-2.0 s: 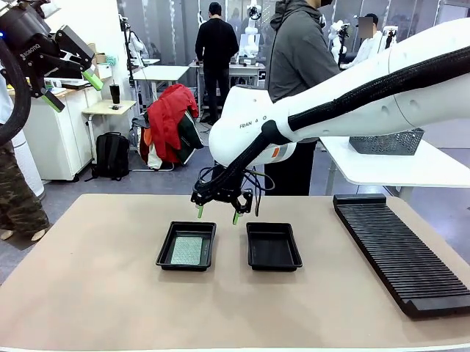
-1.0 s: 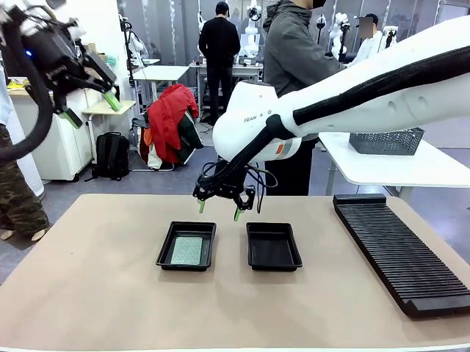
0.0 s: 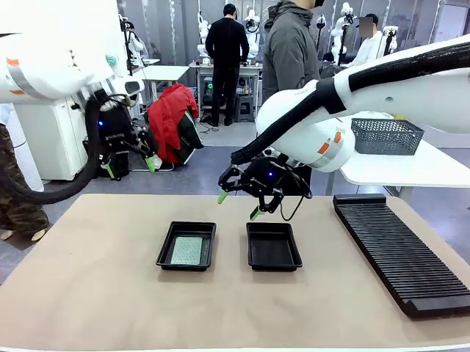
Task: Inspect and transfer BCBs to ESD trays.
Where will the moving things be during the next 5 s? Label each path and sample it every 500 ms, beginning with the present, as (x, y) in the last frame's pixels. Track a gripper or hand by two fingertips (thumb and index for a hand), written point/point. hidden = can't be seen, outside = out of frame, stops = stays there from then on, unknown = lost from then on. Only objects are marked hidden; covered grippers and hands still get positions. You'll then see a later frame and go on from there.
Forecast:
robot's left gripper: (151, 168)/(117, 174) (162, 192)/(129, 195) (172, 207)/(141, 209) (176, 220)/(145, 220) (177, 227)/(148, 226) (180, 236)/(151, 235) (181, 241)/(152, 240) (181, 241)/(152, 240) (180, 242)/(154, 241) (176, 243)/(160, 243) (172, 243)/(168, 243)
robot's right gripper: (249, 218)/(220, 202) (260, 224)/(232, 205) stops

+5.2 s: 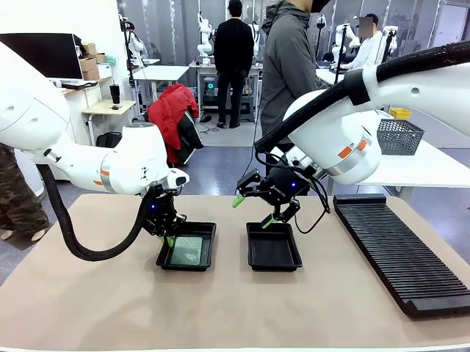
black plastic tray: (187, 246) (187, 246) (188, 247) (173, 241) (158, 234) (129, 232) (103, 237) (93, 243) (93, 249) stops
green circuit board: (187, 251) (187, 251) (188, 252) (176, 246) (164, 241) (136, 240) (110, 243) (100, 249) (100, 255) stops
green circuit board: hidden hidden hidden hidden (391, 147) (396, 199) (397, 229) (398, 235) stops
hand on the left: outside outside outside outside (241, 175)/(238, 180) (242, 170)/(240, 174) (245, 166)/(244, 171) (245, 165)/(244, 170) (239, 171)/(237, 175) (227, 184)/(225, 188) (227, 190)/(225, 194)
hand on the right: outside outside outside outside (391, 135)/(398, 140) (397, 187)/(404, 192) (399, 219)/(406, 223) (400, 226)/(407, 231) (406, 216)/(419, 224) outside outside
robot's left gripper: (170, 243)/(170, 243) (171, 244)/(171, 244) (172, 244)/(172, 244) (169, 238)/(168, 238) (149, 230)/(148, 230) (116, 227)/(115, 227) (88, 234)/(87, 234) (79, 241)/(78, 242) (80, 248)/(79, 248) stops

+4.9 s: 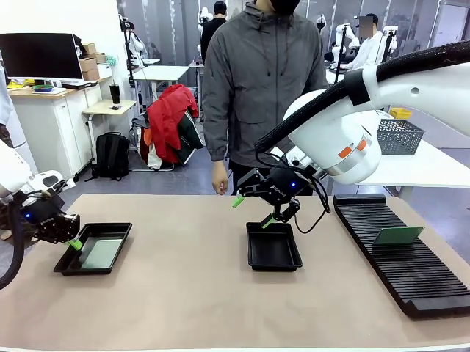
hand on the left: (225, 190)/(222, 194) (238, 191)/(235, 195) (271, 179)/(267, 185) outside outside outside outside outside outside outside outside
robot's left gripper: (82, 248)/(81, 248) (86, 246)/(76, 250) (89, 241)/(68, 249) (84, 231)/(57, 239) (78, 215)/(46, 220) (72, 209)/(38, 212) stops

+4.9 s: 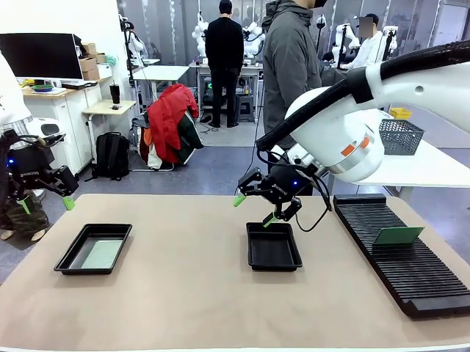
green circuit board: hidden hidden hidden (367, 84) (368, 84) (369, 82) (371, 83) (370, 81) (367, 79) (364, 78) (362, 76)
hand on the right: outside outside outside (357, 76)/(363, 80) (356, 76)/(363, 79) (356, 74)/(364, 78) (358, 73)/(365, 78) outside outside outside (330, 105)/(333, 108)
robot's right gripper: (263, 224)/(236, 204) (315, 210)/(287, 197) (402, 183)/(384, 184) (446, 146)/(458, 160) outside outside outside outside outside (448, 135)/outside (430, 162)/(459, 186)

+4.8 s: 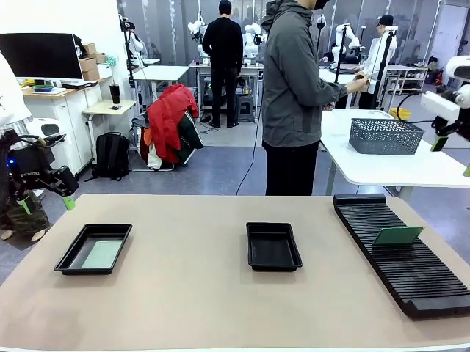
green circuit board: (363, 77) (361, 73) (358, 74) (354, 81) (359, 95) hidden hidden hidden hidden hidden hidden
hand on the left: (364, 77)/(369, 80) (364, 72)/(368, 76) (360, 72)/(365, 77) (349, 80)/(356, 87) (343, 97)/(349, 110) (324, 139)/(323, 151) (305, 168)/(301, 177) (296, 175)/(292, 181) (295, 166)/(292, 171) (284, 171)/(280, 176) (307, 171)/(304, 176)
hand on the right: (330, 106)/(333, 109) (330, 105)/(333, 108) (334, 98)/(337, 101) (347, 77)/(351, 83) (353, 94)/(358, 97) (358, 111)/(364, 112) (352, 115)/(360, 115) (345, 111)/(354, 111) outside outside outside
robot's right gripper: (436, 152)/(467, 175) (422, 176)/(447, 200) (413, 195)/(435, 220) (405, 206)/(424, 231) (403, 217)/(421, 242) (399, 224)/(416, 249) (399, 222)/(416, 247) (399, 222)/(416, 247) (397, 222)/(411, 243) (398, 226)/(408, 241) (400, 229)/(407, 239)

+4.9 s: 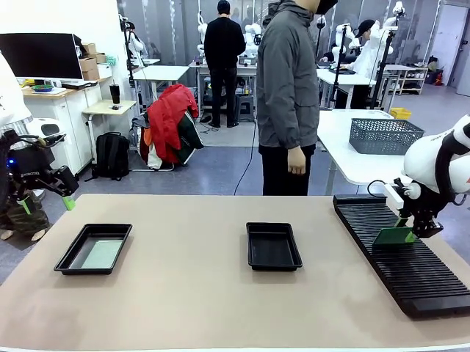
green circuit board: (398, 236) (398, 236) (398, 236) (397, 235) (402, 224) (409, 205) (424, 173) (433, 153) stops
hand on the left: (305, 169)/(302, 175) (315, 177)/(311, 182) (316, 177)/(312, 181) (314, 166)/(309, 172) (316, 166)/(312, 171) (321, 166)/(316, 172) (318, 173)/(314, 179) (315, 178)/(310, 184) (310, 180)/(306, 185) stops
robot's right gripper: (399, 229)/(407, 240) (401, 232)/(405, 238) (403, 235)/(403, 237) (403, 235)/(403, 236) (404, 232)/(404, 232) (417, 204)/(418, 204) (436, 167)/(437, 167) (441, 151)/(441, 151) stops

